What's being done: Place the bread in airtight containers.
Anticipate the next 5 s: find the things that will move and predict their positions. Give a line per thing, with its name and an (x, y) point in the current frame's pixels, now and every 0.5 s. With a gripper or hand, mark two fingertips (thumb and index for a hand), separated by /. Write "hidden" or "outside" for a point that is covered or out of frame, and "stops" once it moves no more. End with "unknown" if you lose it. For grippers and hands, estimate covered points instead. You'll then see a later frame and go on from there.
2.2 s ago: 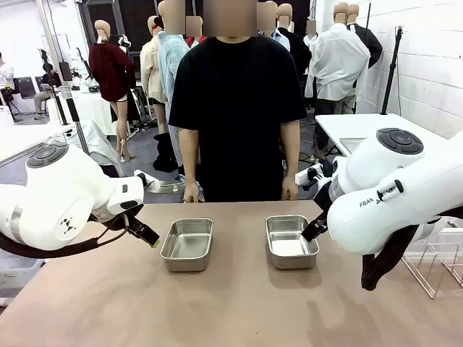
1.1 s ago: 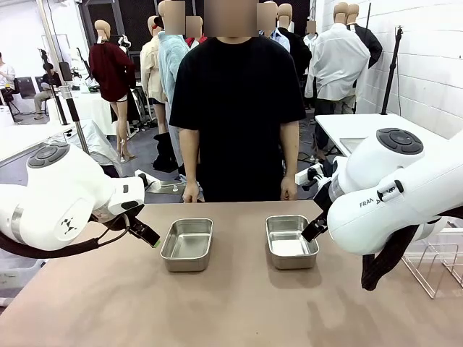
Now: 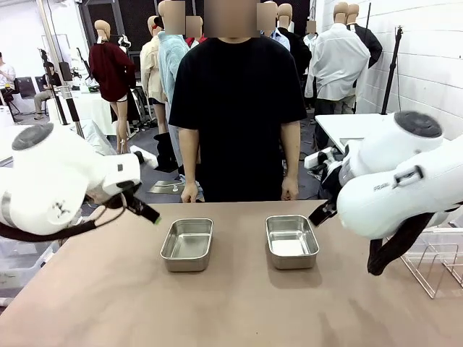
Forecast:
perforated metal tray: (383, 151) (383, 151) (383, 151) (383, 151) (383, 151) (383, 151) (383, 151) (383, 151) (362, 152) (328, 154) (267, 162)
metal tongs: hidden (384, 158) (384, 158) (384, 158) (384, 158) (384, 158) (384, 158) (384, 158) (351, 155) (304, 153) (230, 157)
croissant: hidden (381, 149) (381, 149) (381, 149) (381, 149) (381, 149) (381, 149) (381, 149) (361, 149) (328, 150) (258, 158)
croissant: hidden (375, 145) (375, 145) (375, 145) (375, 145) (375, 145) (375, 145) (375, 145) (363, 145) (339, 146) (277, 156)
hand on the left: (193, 202)/(187, 206) (193, 202)/(187, 206) (193, 202)/(187, 206) (193, 202)/(187, 206) (193, 202)/(187, 206) (210, 197)/(205, 202) (293, 175)/(292, 185) (362, 159)/(364, 168) (339, 153)/(339, 162) (289, 150)/(287, 160) (224, 153)/(219, 161)
hand on the right: (284, 199)/(291, 202) (284, 199)/(291, 202) (284, 199)/(291, 202) (284, 199)/(291, 202) (284, 199)/(291, 202) (293, 188)/(298, 193) (334, 144)/(330, 153) (351, 135)/(350, 142) (354, 135)/(358, 138) (345, 138)/(353, 139) (302, 148)/(311, 152)
robot's left gripper: (157, 220)/(135, 207) (138, 182)/(116, 172) (121, 181)/(102, 171) (117, 188)/(98, 178) stops
robot's right gripper: (338, 208)/(313, 223) (374, 172)/(346, 182) (394, 138)/(365, 146) (386, 148)/(359, 155) (385, 153)/(359, 161) stops

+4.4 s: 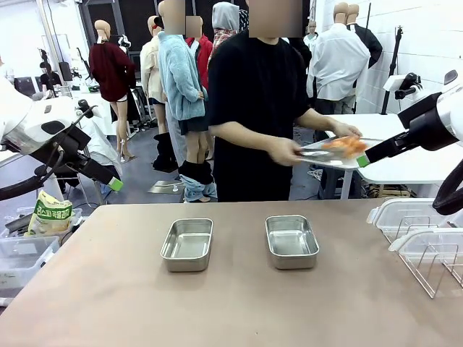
perforated metal tray: (340, 153) (279, 160) (218, 168) (227, 167) (241, 166) stops
metal tongs: (318, 153) (245, 156) (171, 160) (179, 157) (191, 157) stops
croissant: (341, 148) (272, 157) (203, 165) (211, 163) (223, 163) stops
croissant: (351, 144) (289, 154) (228, 163) (236, 161) (249, 161) stops
hand on the left: (302, 150)/(300, 160) (237, 152)/(233, 160) (171, 155)/(165, 161) (179, 152)/(172, 159) (190, 152)/(183, 159) stops
hand on the right: (354, 136)/(361, 136) (311, 146)/(319, 149) (268, 156)/(278, 162) (276, 153)/(287, 158) (288, 152)/(299, 158) stops
robot's left gripper: (118, 188)/(98, 177) (118, 188)/(98, 177) (118, 188)/(98, 177) (118, 188)/(98, 177) (118, 188)/(98, 177) (142, 196)/(120, 188) (158, 213)/(132, 208) (164, 228)/(137, 223) (173, 234)/(145, 230) (179, 234)/(151, 232) (180, 237)/(152, 236)
robot's right gripper: (386, 154)/(359, 162) (386, 154)/(359, 162) (386, 154)/(359, 162) (386, 154)/(359, 162) (386, 154)/(359, 162) (353, 151)/(326, 157) (322, 203)/(295, 205) (322, 227)/(293, 228) (330, 240)/(300, 239) (328, 244)/(298, 242) (331, 235)/(302, 234)

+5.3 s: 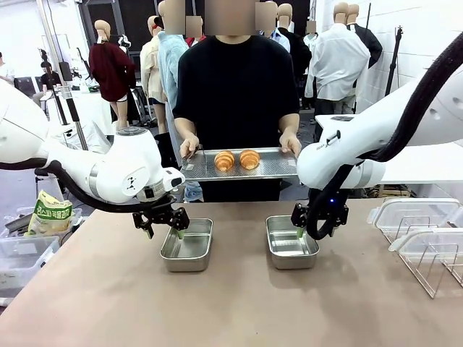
stainless steel container: (187, 245) (187, 245) (187, 245) (186, 245) (183, 246) (178, 241) (173, 226) (166, 202) stops
stainless steel container: (292, 242) (292, 242) (292, 242) (292, 243) (295, 244) (301, 236) (315, 216) (333, 186) (336, 192) stops
robot's left gripper: (181, 238)/(153, 237) (181, 239)/(153, 238) (182, 242)/(155, 241) (176, 243)/(160, 242) (168, 245)/(166, 244) (166, 243)/(166, 243) (160, 227)/(159, 227) (153, 204)/(152, 204) (152, 198)/(151, 198) stops
robot's right gripper: (328, 237)/(299, 236) (323, 238)/(294, 239) (322, 241)/(294, 241) (319, 244)/(301, 245) (312, 247)/(310, 247) (312, 247)/(311, 247) (325, 229)/(324, 229) (349, 195)/(348, 195) (354, 198)/(353, 198) stops

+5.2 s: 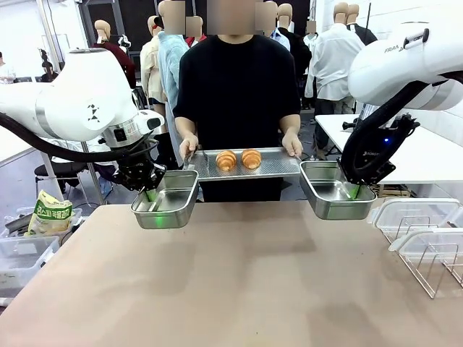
perforated metal tray: (243, 164) (242, 170) (242, 177) (243, 178) (244, 176) (245, 174) (244, 173) (238, 172) (232, 171) (241, 166) (242, 166)
metal tongs: (195, 156) (192, 154) (213, 145) (216, 148) (196, 155) (184, 154) (204, 134) (209, 160) (204, 161) (213, 158) (215, 157)
croissant: (226, 160) (225, 167) (227, 173) (220, 160) (196, 180) (176, 196) stops
croissant: (251, 159) (250, 163) (249, 168) (250, 169) (252, 167) (253, 165) (252, 165) (245, 163) (241, 162) (248, 157) (250, 157)
hand on the left: (192, 150)/(184, 158) (198, 150)/(184, 155) (216, 137)/(203, 145) (218, 141)/(206, 148) (203, 141)/(187, 149) (194, 137)/(176, 146) (205, 127)/(192, 136) (207, 154)/(194, 160) (202, 155)/(189, 163) (213, 150)/(199, 158) (215, 150)/(201, 157)
hand on the right: (292, 155)/(300, 155) (287, 157)/(294, 158) (283, 157)/(290, 159) (284, 158)/(292, 160) (287, 158)/(294, 159) (290, 157)/(296, 158) (289, 156)/(296, 158) (281, 155)/(288, 156) (274, 153)/(281, 154) (284, 149)/(292, 150) (287, 150)/(294, 151)

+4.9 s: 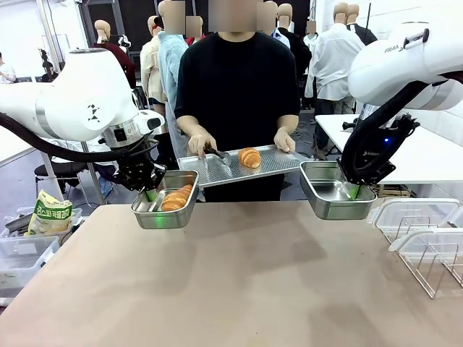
stainless steel container: (166, 200) (166, 201) (168, 211) (170, 223) (173, 235) (172, 250) (172, 253) stops
croissant: (176, 199) (177, 200) (179, 210) (181, 223) (183, 236) (181, 251) (182, 255) stops
robot's left gripper: (152, 200)/(151, 200) (152, 200)/(151, 200) (155, 200)/(154, 200) (157, 213)/(156, 213) (159, 235)/(158, 235) (157, 249)/(156, 249) (157, 253)/(156, 253) (163, 251)/(153, 252) (168, 246)/(145, 248) stops

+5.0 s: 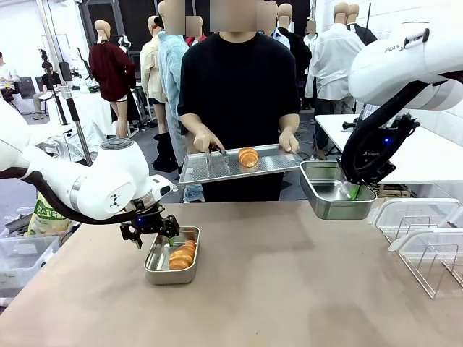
perforated metal tray: (243, 164) (243, 164) (244, 163) (243, 168) (243, 172) (248, 174) (252, 176) (251, 175) (250, 174) (247, 173) (235, 169)
metal tongs: (216, 155) (216, 155) (216, 155) (224, 151) (231, 147) (248, 136) (263, 128) (256, 135) (249, 142) (239, 148) (221, 153)
croissant: (248, 157) (248, 157) (249, 157) (249, 159) (248, 161) (268, 151) (292, 144) (307, 160) (322, 176) (333, 189) (333, 189)
hand on the left: (222, 150)/(207, 153) (222, 150)/(207, 153) (223, 150)/(208, 153) (226, 144)/(213, 150) (229, 139)/(217, 147) (241, 124)/(230, 134) (251, 113)/(241, 123) (245, 123)/(236, 133) (239, 133)/(230, 142) (230, 141)/(222, 151) (214, 146)/(203, 156)
hand on the right: (289, 150)/(296, 151) (289, 150)/(296, 151) (289, 150)/(297, 150) (285, 150)/(293, 151) (282, 151)/(289, 152) (286, 150)/(293, 152) (292, 148)/(299, 152) (293, 149)/(300, 152) (295, 150)/(301, 152) (292, 150)/(298, 152) (273, 147)/(279, 149)
robot's left gripper: (171, 245)/(142, 247) (171, 242)/(142, 243) (166, 207)/(135, 203) (159, 193)/(130, 188) stops

